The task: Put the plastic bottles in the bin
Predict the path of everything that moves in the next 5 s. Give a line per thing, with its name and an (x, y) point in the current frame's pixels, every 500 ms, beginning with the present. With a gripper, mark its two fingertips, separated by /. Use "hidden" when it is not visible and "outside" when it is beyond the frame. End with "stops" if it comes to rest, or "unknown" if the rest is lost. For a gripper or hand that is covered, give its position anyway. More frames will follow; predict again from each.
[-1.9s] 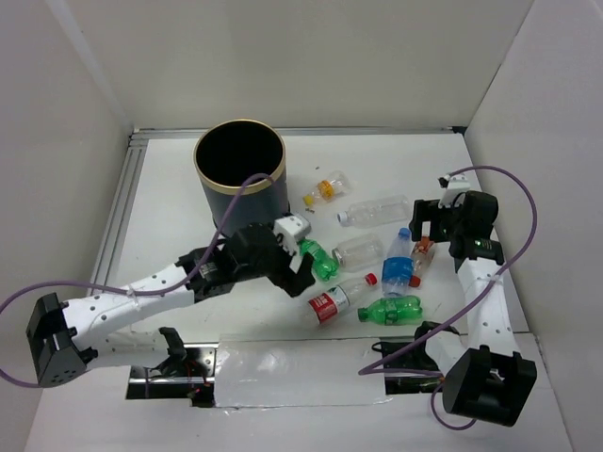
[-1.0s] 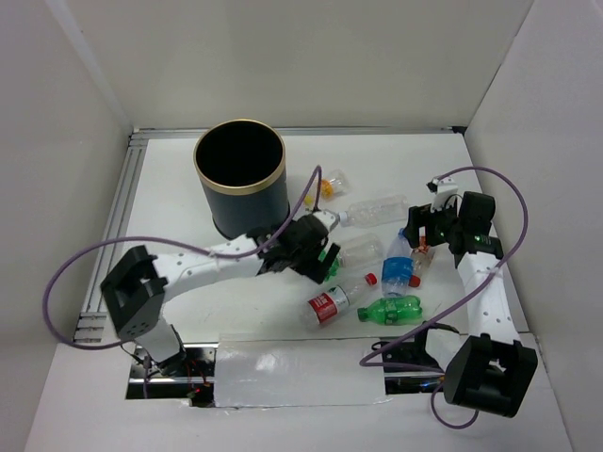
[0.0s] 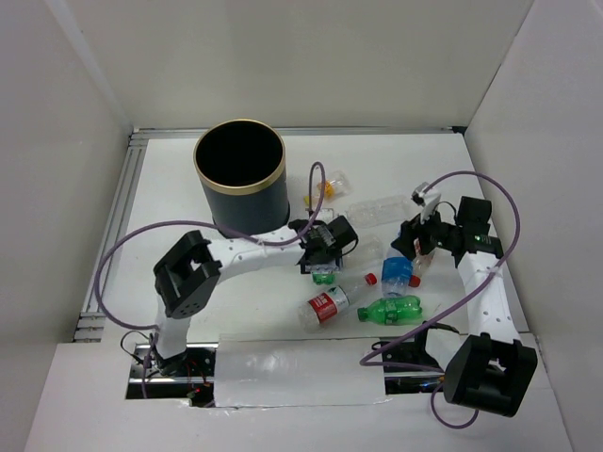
small green bottle: (322, 261) (279, 127) hidden (248, 178) (248, 178) (248, 178) (248, 178) hidden hidden hidden (250, 178)
clear wide-mouth bottle: (358, 252) (358, 252) (359, 254) (361, 245) (295, 188) hidden hidden hidden hidden hidden hidden
large red-label bottle: (336, 301) (336, 301) (336, 301) (336, 301) (336, 301) (336, 301) (340, 304) (286, 154) (264, 147) (249, 168) (235, 188)
clear bottle with white cap: (375, 211) (375, 211) (375, 211) (375, 211) (375, 211) (375, 211) (375, 211) (375, 211) (365, 184) (353, 153) (341, 122)
robot's left gripper: (314, 270)/(334, 270) (269, 150)/(293, 147) (219, 160)/(252, 154) (269, 237)/(295, 253) (284, 279)/(304, 302) (313, 280)/(332, 306) (345, 300)/(347, 304) (302, 154)/(315, 162) (221, 144)/(247, 147) (249, 152)/(280, 165) (276, 273)/(293, 292)
robot's right gripper: (392, 243)/(409, 229) (381, 259)/(389, 233) (360, 270)/(357, 240) (359, 259)/(354, 238) (288, 145)/(291, 116) (246, 151)/(254, 123) (382, 153)/(405, 141) (391, 214)/(408, 202) (374, 220)/(383, 193) (369, 218)/(370, 206) (343, 133)/(347, 117)

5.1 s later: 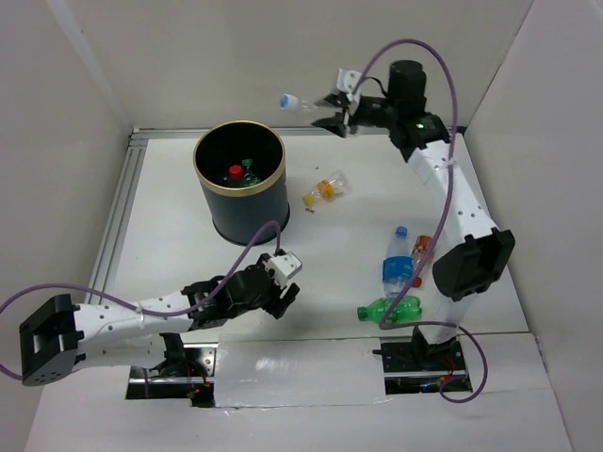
clear bottle with white cap: (320, 110) (237, 146) (257, 171) (257, 171) (257, 171) hidden (257, 171) stops
large green bottle: (391, 310) (391, 310) (391, 310) (406, 321) (375, 289) (270, 132) (238, 135) (239, 157) (239, 168) (239, 171) (239, 173)
small red-capped bottle: (421, 261) (421, 261) (421, 261) (421, 261) (421, 261) (418, 261) (417, 260) (417, 260) (419, 241) (384, 171) (281, 143)
robot's left gripper: (277, 277)/(295, 297) (297, 278)/(317, 302) (358, 286)/(370, 314) (381, 321)/(383, 331) (344, 296)/(349, 308) (258, 159)/(272, 162) (219, 164)/(232, 165) (216, 164)/(249, 171) (221, 149)/(256, 161) (282, 247)/(303, 266) (298, 268)/(317, 292)
robot's right gripper: (312, 121)/(315, 105) (227, 148)/(230, 126) (360, 112)/(380, 98) (422, 200)/(445, 193) (419, 234)/(441, 237) (408, 249)/(427, 256) (410, 247)/(426, 254) (410, 246)/(426, 253) (411, 242)/(426, 248) (375, 137)/(389, 127) (242, 115)/(248, 94)

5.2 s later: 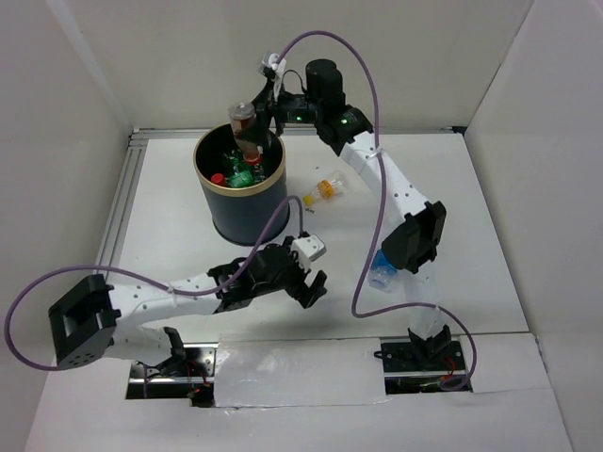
small red-capped bottle: (246, 134) (257, 180) (257, 180) (257, 180) (257, 180) (257, 180) (257, 180) (257, 180) (257, 180) hidden hidden
blue-label bottle: (388, 258) (389, 257) (387, 249) (381, 235) (381, 235) (377, 224) (346, 186) (253, 130) (227, 157) (236, 162) (236, 162)
robot's left gripper: (306, 265)/(326, 289) (358, 258)/(377, 280) (390, 272)/(410, 291) (358, 273)/(374, 287) (300, 265)/(329, 279) (253, 279)/(282, 286) (242, 286)/(271, 291) (244, 291)/(273, 296) (243, 292)/(271, 297) (248, 291)/(276, 300) (249, 293)/(278, 302)
robot's right gripper: (236, 134)/(245, 110) (402, 111)/(411, 110) (447, 189)/(465, 192) (442, 207)/(462, 204) (384, 237)/(388, 208) (372, 241)/(374, 217) (359, 183)/(359, 180) (240, 127)/(240, 118) (251, 124)/(267, 102) (333, 157)/(346, 134) (332, 195)/(322, 168)

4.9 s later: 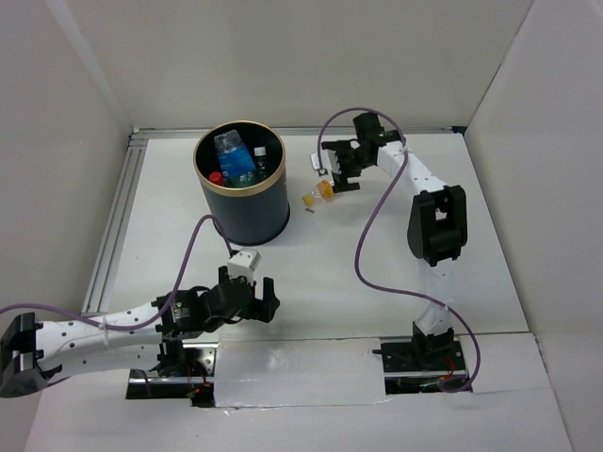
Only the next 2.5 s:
small yellow-capped bottle: (327, 189) (327, 189) (325, 102) (264, 87) (253, 139) (257, 152)
robot's left gripper: (250, 292)/(279, 301) (249, 294)/(277, 303) (248, 294)/(276, 303) (249, 293)/(277, 302) (247, 295)/(274, 304) (268, 280)/(294, 295)
robot's right gripper: (335, 188)/(328, 160) (323, 198)/(317, 186) (317, 120)/(324, 105) (229, 107)/(233, 92) (249, 147)/(259, 124) (324, 102)/(356, 82)

